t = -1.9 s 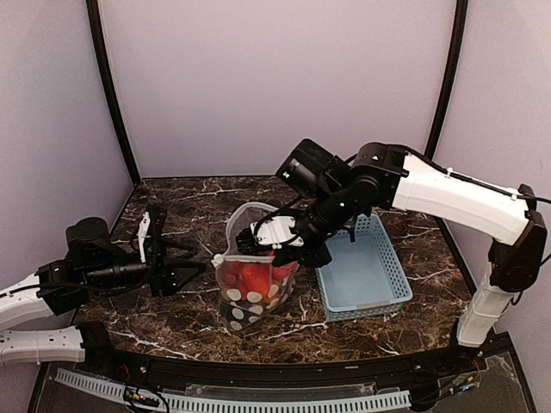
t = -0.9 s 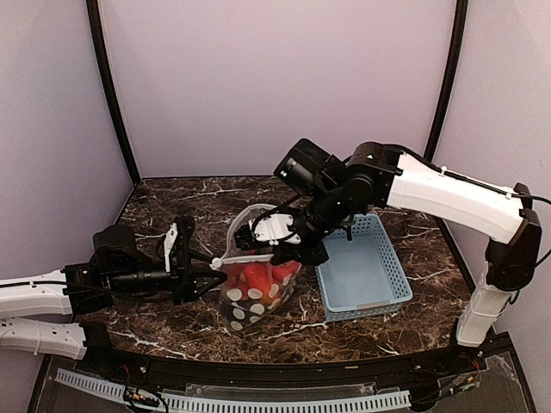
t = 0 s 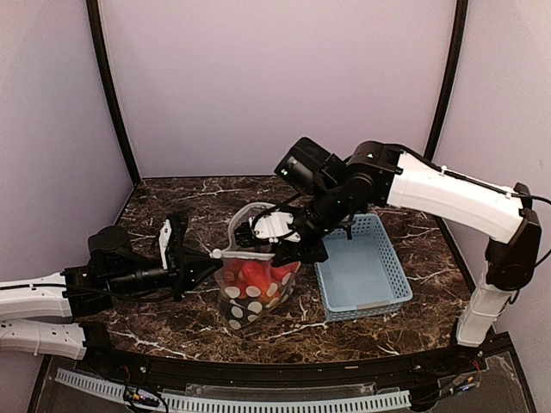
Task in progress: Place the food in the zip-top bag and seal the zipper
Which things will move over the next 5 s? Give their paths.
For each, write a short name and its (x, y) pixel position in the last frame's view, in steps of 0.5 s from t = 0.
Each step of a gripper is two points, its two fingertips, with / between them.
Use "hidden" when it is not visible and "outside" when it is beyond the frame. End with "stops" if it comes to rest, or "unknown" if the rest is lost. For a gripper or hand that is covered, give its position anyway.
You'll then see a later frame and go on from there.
polka-dot zip-top bag of food: (256, 269) (261, 275) (291, 335) (292, 336) (292, 336) (290, 333) (292, 315) (290, 292) (284, 290) (280, 289) (277, 288)
robot's left gripper: (221, 260)/(222, 262) (222, 246)/(222, 247) (203, 257)/(204, 262) (235, 276)/(238, 284) (239, 259)/(243, 267) (234, 252)/(239, 261) (235, 263)/(240, 275) (261, 304)/(266, 330) (265, 297)/(274, 318) (257, 293)/(266, 312) (266, 295)/(272, 306)
robot's right gripper: (275, 264)/(273, 258) (238, 236)/(235, 215) (265, 283)/(257, 262) (341, 348)/(325, 328) (343, 364)/(327, 344) (324, 340)/(323, 338) (295, 269)/(295, 268) (273, 242)/(273, 242) (269, 243)/(269, 242) (268, 241)/(268, 240) (264, 241)/(264, 240)

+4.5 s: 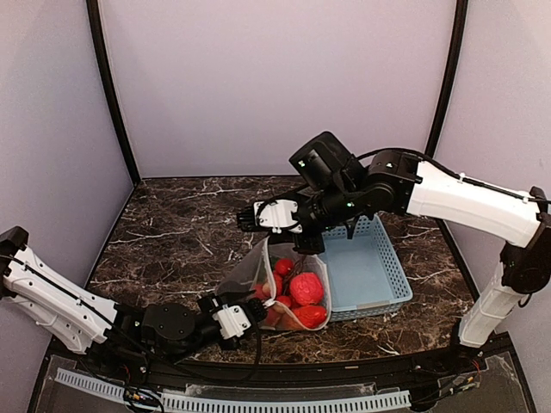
polka-dot zip-top bag of food: (280, 289) (277, 288) (276, 285) (278, 276) (280, 264) (279, 263) (272, 266) (263, 269) stops
robot's left gripper: (255, 292)/(265, 311) (266, 296)/(272, 307) (270, 294)/(275, 301) (270, 292)/(271, 295) (250, 264)/(252, 267) (247, 260)/(250, 262) (241, 256)/(243, 259) (229, 242)/(237, 250) (234, 249)/(237, 252) (234, 253)/(234, 253) (232, 255)/(232, 255)
robot's right gripper: (268, 241)/(268, 241) (264, 241)/(264, 240) (265, 240)/(265, 240) (266, 237)/(266, 237) (272, 240)/(271, 217) (274, 271)/(270, 249) (273, 274)/(273, 274) (268, 262)/(268, 261) (268, 262)/(268, 261) (256, 252)/(255, 238) (237, 262)/(234, 243)

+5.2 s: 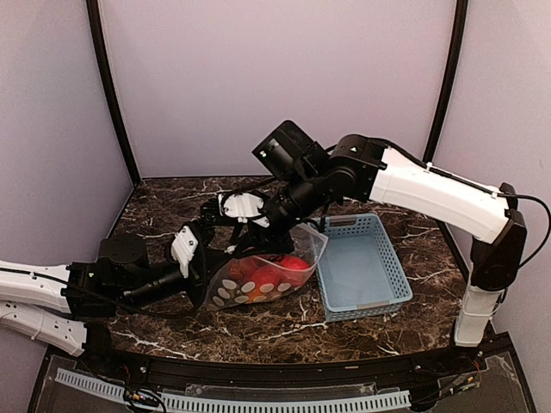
polka-dot zip-top bag of food: (265, 268) (265, 267) (266, 267) (257, 267) (247, 267) (243, 267) (243, 265) (246, 262) (248, 252) (252, 249) (245, 289)
robot's left gripper: (231, 254)/(232, 254) (229, 252)/(230, 254) (235, 255)/(237, 258) (220, 246)/(220, 247) (204, 241)/(204, 241) (193, 241)/(193, 242) (193, 242)/(193, 242) (197, 244)/(197, 244) (200, 203)/(201, 203) (210, 228)/(216, 235) (195, 187)/(218, 213)
robot's right gripper: (235, 257)/(233, 245) (230, 250)/(230, 247) (233, 251)/(232, 248) (232, 243)/(231, 240) (257, 230)/(257, 228) (292, 223)/(292, 220) (301, 222)/(301, 220) (305, 219)/(305, 217) (297, 189)/(297, 187) (304, 233)/(304, 224) (325, 201)/(335, 175)

